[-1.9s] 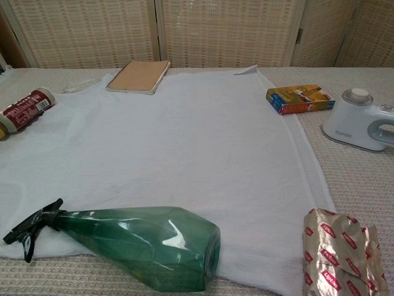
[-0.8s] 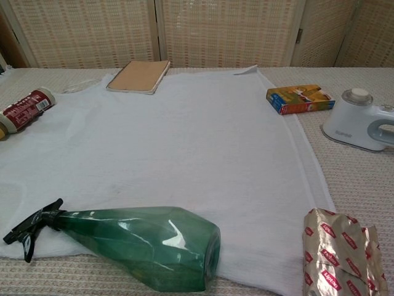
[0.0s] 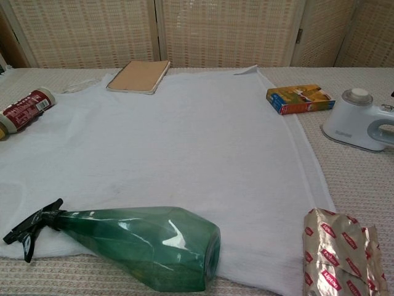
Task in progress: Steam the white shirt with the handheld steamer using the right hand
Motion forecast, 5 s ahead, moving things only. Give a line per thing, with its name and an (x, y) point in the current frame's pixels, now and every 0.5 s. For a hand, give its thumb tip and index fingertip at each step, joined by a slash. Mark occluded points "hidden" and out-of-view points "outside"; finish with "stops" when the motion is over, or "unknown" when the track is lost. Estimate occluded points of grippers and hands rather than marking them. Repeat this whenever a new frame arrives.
white handheld steamer: (367, 123) (367, 123) (367, 123) (363, 122) (317, 98) (271, 96) (234, 123) (231, 133) (269, 122) (272, 113) (231, 128)
left robot hand: outside outside outside outside outside (74, 163)/(97, 147) (81, 183)/(102, 161) (83, 193)/(106, 164) stops
right robot hand: (393, 125)/(392, 95) (391, 133)/(392, 107) (384, 127)/(389, 106) (378, 125)/(379, 102) (328, 101)/(327, 73) (279, 100)/(277, 71) (242, 126)/(238, 101) (237, 135)/(234, 112) (273, 125)/(270, 101) (277, 114)/(273, 91) (236, 128)/(232, 106)

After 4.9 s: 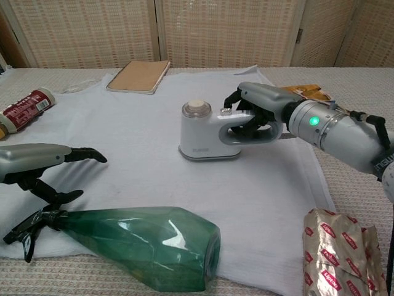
white handheld steamer: (225, 130) (255, 121) (269, 109) (236, 132) (232, 152) (266, 136) (279, 122) (232, 143) (244, 122) (287, 97) (366, 105)
left robot hand: (83, 192)/(106, 162) (82, 193)/(105, 162) (85, 192)/(108, 161) (85, 193)/(109, 162) (86, 195)/(109, 164) (87, 195)/(110, 164) (85, 194)/(108, 163) (79, 195)/(103, 164) (77, 192)/(100, 160) (78, 171)/(99, 137) (61, 151)/(81, 114)
right robot hand: (231, 129)/(227, 107) (259, 123)/(255, 101) (274, 111)/(270, 87) (242, 132)/(235, 108) (239, 151)/(230, 127) (272, 137)/(264, 113) (284, 124)/(278, 99) (239, 144)/(231, 121) (249, 124)/(245, 102) (292, 98)/(289, 76) (376, 109)/(377, 81)

